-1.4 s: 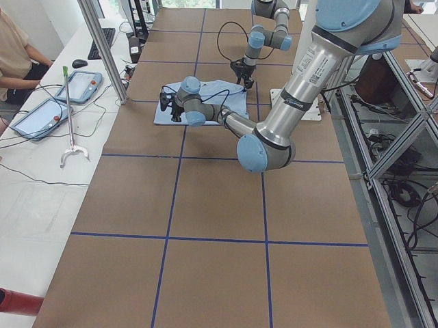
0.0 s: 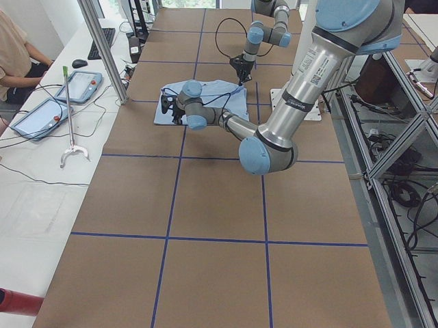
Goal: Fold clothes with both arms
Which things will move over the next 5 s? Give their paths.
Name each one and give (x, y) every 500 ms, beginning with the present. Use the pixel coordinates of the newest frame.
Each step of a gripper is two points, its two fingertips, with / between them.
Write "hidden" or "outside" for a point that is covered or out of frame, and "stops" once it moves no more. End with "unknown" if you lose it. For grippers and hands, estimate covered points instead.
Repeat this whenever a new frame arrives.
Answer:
light blue shirt: (202, 103) (205, 102) (208, 100) stops
robot's right gripper: (241, 86)/(241, 86) (242, 83)/(242, 82) (244, 80)/(244, 80) (247, 80)/(244, 76) (242, 84)/(238, 78) (237, 84)/(234, 80) (234, 81)/(234, 81) (233, 78)/(233, 78) (235, 76)/(235, 76) (236, 78)/(236, 76) (239, 81)/(239, 74)

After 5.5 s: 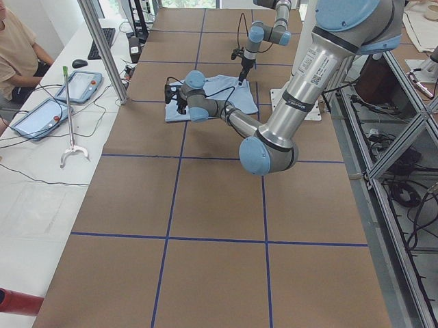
robot's left gripper: (179, 111)/(178, 105) (179, 109)/(179, 104) (179, 109)/(179, 104) (179, 109)/(179, 103) (179, 109)/(179, 103) (179, 109)/(179, 103) (180, 108)/(180, 102) (196, 106)/(195, 100) (226, 109)/(224, 102) (248, 117)/(245, 109) (257, 120)/(253, 112)
robot's right gripper: (241, 85)/(245, 79) (240, 85)/(244, 78) (239, 85)/(244, 78) (239, 84)/(243, 78) (239, 84)/(243, 79) (241, 83)/(242, 81) (242, 83)/(242, 82) (246, 84)/(246, 83) (250, 84)/(250, 84) stops

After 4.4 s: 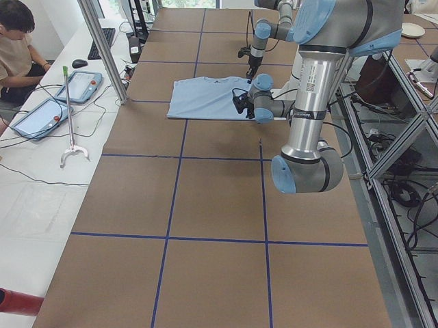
light blue shirt: (214, 99) (214, 99) (214, 99) (214, 99) (214, 99) (214, 99) (210, 99) (204, 101) stops
robot's left gripper: (246, 117)/(243, 109) (256, 119)/(252, 112) (260, 120)/(256, 114) (259, 117)/(259, 117) (262, 101)/(262, 101) (256, 83)/(256, 83) (224, 84)/(224, 83) (203, 90)/(203, 89) (176, 107)/(176, 106) (160, 117)/(160, 107) (162, 129)/(166, 113)
robot's right gripper: (250, 83)/(250, 83) (250, 83)/(250, 83) (250, 83)/(250, 83) (250, 83)/(250, 83) (250, 81)/(251, 80) (248, 74)/(249, 74) (227, 71)/(228, 71) (208, 73)/(209, 73) (190, 81)/(191, 81) (171, 70)/(179, 66) (175, 52)/(181, 48)

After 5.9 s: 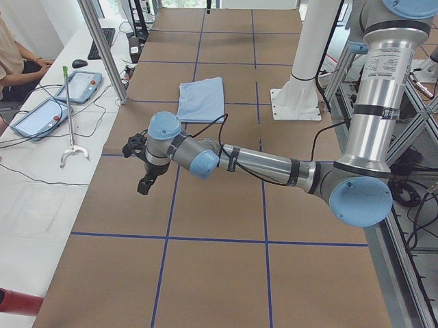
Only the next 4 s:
robot's left gripper: (145, 190)/(159, 173) (150, 198)/(163, 179) (156, 207)/(167, 187) (171, 213)/(180, 192) (173, 217)/(180, 195) (174, 223)/(180, 201) (177, 221)/(183, 198) stops

